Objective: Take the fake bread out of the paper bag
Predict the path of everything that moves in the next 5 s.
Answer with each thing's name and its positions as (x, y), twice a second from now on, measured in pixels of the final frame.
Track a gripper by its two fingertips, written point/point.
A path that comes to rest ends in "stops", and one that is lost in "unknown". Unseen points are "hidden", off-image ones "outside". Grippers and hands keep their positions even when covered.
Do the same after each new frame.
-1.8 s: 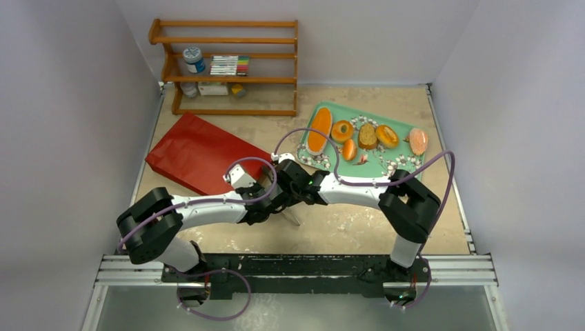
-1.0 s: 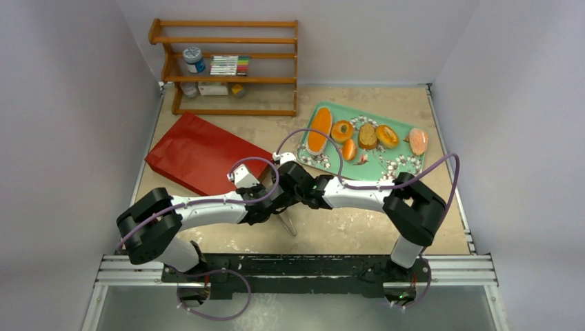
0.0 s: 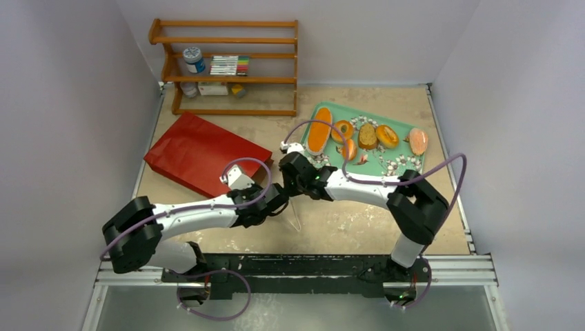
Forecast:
black-tipped metal tongs: (282, 200) (287, 196) (292, 191) (296, 191) (299, 200) stops
robot's left gripper: (266, 195)/(266, 194) (266, 197)/(266, 196) (267, 197)/(268, 196) (278, 195)/(279, 194) (279, 201)/(284, 195) (272, 183)/(280, 175) (233, 169)/(242, 157) (196, 169)/(210, 149) (171, 157)/(186, 136) (145, 173)/(153, 148) (141, 180)/(146, 155)
robot's right gripper: (288, 187)/(288, 187) (300, 183)/(301, 183) (309, 179)/(309, 179) (311, 177)/(311, 177) (307, 190)/(307, 190) (305, 192)/(307, 191) (299, 191)/(313, 185) (301, 184)/(321, 176) (299, 187)/(319, 178) (300, 198)/(319, 187) (300, 209)/(322, 196)

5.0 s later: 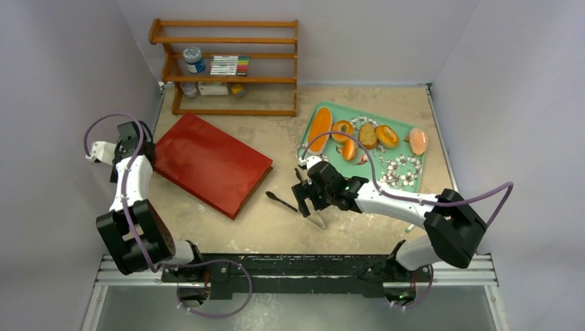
black-tipped metal tongs: (301, 203) (301, 203) (301, 203) (296, 211) (295, 213) (264, 188) (242, 175) (233, 173) (232, 178) stops
robot's left gripper: (140, 180)/(145, 155) (131, 178)/(134, 153) (133, 173)/(136, 149) (132, 168)/(134, 145) (132, 166)/(135, 143) (134, 166)/(138, 143) (138, 164)/(143, 141) (141, 163)/(146, 140) (144, 160)/(149, 137) (144, 157)/(152, 135) (144, 155)/(152, 133)
robot's right gripper: (300, 209)/(322, 197) (300, 213)/(320, 201) (294, 207)/(311, 197) (290, 217)/(302, 208) (290, 218)/(301, 210) (258, 189)/(270, 179) (237, 182)/(248, 172) (227, 178)/(238, 168) (223, 181)/(239, 165) (239, 190)/(255, 173) (238, 196)/(253, 180)

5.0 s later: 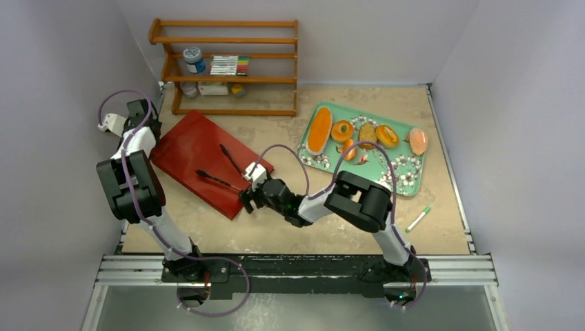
black-tipped metal tongs: (232, 178) (232, 179) (231, 179) (223, 175) (215, 164) (215, 163) (227, 164) (259, 171) (292, 187) (307, 195) (305, 200)
robot's left gripper: (144, 155)/(152, 132) (143, 153)/(152, 131) (143, 152)/(151, 129) (147, 157)/(155, 135) (147, 156)/(155, 134) (147, 154)/(155, 132) (154, 137)/(162, 113) (189, 138)/(206, 116) (227, 168)/(251, 155) (237, 190)/(264, 181) (240, 196)/(267, 187)
robot's right gripper: (238, 198)/(253, 183) (243, 198)/(253, 189) (245, 196)/(250, 191) (238, 190)/(242, 185) (224, 175)/(229, 171) (224, 177)/(229, 172) (234, 173)/(239, 169) (263, 176)/(269, 173) (299, 189)/(305, 187) (308, 208)/(314, 207) (307, 227)/(313, 226)

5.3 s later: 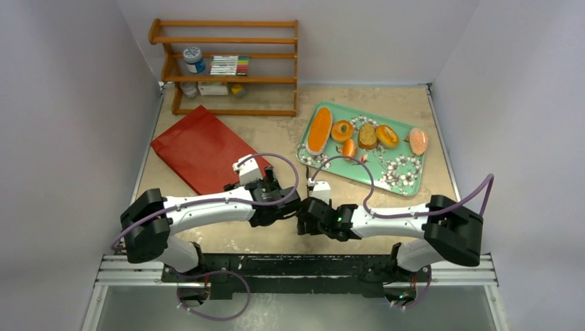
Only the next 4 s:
black-tipped metal tongs: (300, 200) (297, 197) (298, 192) (312, 188) (333, 180) (334, 173) (318, 182) (308, 192) (304, 197)
robot's left gripper: (239, 195)/(266, 184) (225, 199)/(249, 182) (223, 202)/(246, 184) (224, 197)/(248, 179) (237, 188)/(260, 171) stops
robot's right gripper: (299, 225)/(316, 223) (293, 214)/(312, 211) (299, 205)/(303, 204) (308, 206)/(315, 205) (333, 188)/(340, 189) (332, 183)/(340, 183) (318, 189)/(327, 188) (301, 203)/(313, 200) (294, 201)/(313, 196)

